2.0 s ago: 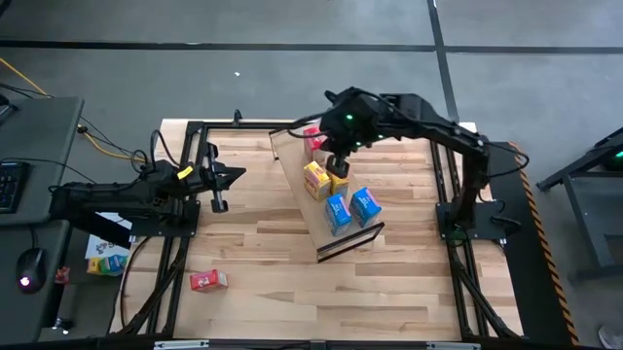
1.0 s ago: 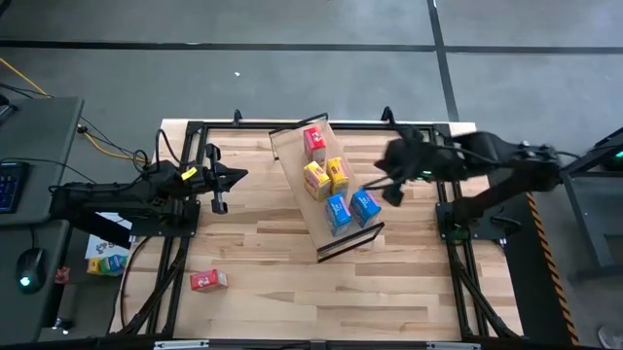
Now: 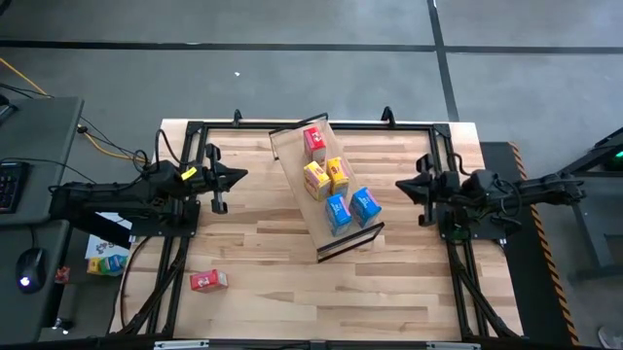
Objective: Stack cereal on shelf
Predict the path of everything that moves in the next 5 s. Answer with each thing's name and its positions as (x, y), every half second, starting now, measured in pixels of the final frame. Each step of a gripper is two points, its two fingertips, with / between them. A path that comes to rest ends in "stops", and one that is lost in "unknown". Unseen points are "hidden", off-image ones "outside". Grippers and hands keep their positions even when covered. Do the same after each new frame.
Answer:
robot's left gripper: (247, 171)/(247, 171) (246, 169)/(247, 170) (248, 162)/(250, 178) (249, 164)/(250, 182) (249, 164)/(250, 182) (249, 164)/(250, 182) (249, 164)/(250, 182) (250, 168)/(250, 187) (250, 213)/(242, 230) (222, 248)/(219, 268) (207, 267)/(207, 287)

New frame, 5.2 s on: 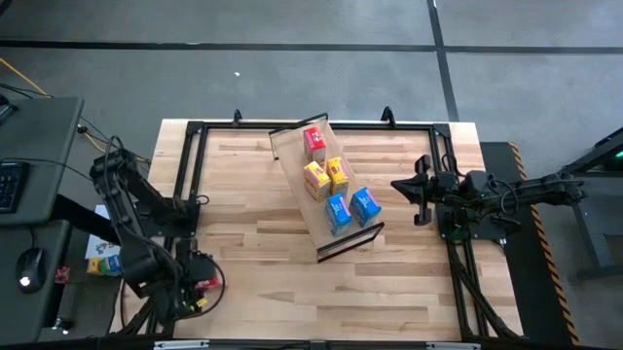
red cereal box: (208, 281) (208, 281) (208, 281) hidden (228, 247) hidden hidden hidden hidden (297, 148) (298, 147)
robot's left gripper: (206, 268)/(207, 288) (205, 270)/(206, 289) (208, 269)/(209, 288) (210, 272)/(211, 285) (216, 248)/(215, 257) (252, 166)/(251, 176) (277, 153)/(273, 161) (287, 157)/(283, 165) (292, 151)/(285, 162) (294, 146)/(286, 157) (295, 143)/(288, 154)

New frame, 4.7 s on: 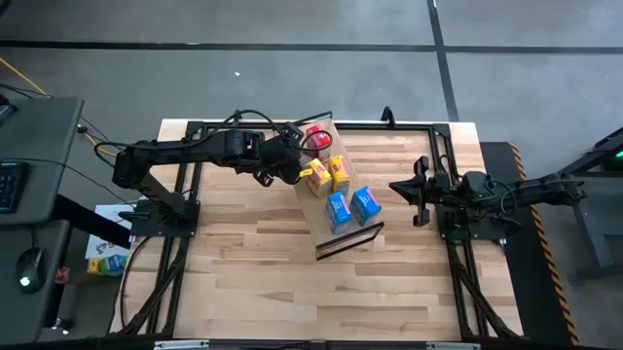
robot's left gripper: (296, 145)/(288, 156) (296, 144)/(289, 156) (295, 143)/(289, 155) (297, 146)/(289, 158) (297, 142)/(287, 156) (302, 137)/(290, 154) (304, 129)/(294, 147) (298, 128)/(290, 147) (258, 142)/(254, 169) (254, 177)/(249, 200) (250, 185)/(246, 208)

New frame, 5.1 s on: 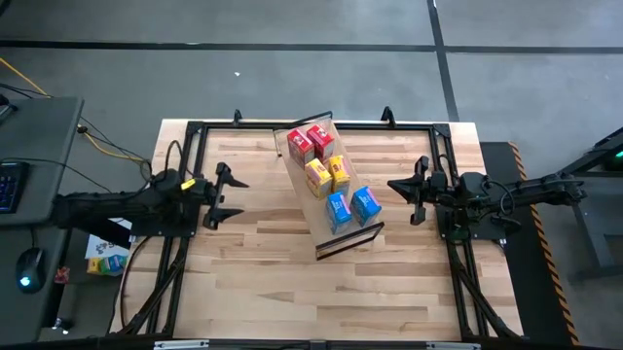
robot's right gripper: (387, 183)/(387, 183) (389, 182)/(389, 182) (394, 195)/(394, 195) (395, 204)/(395, 204) stops

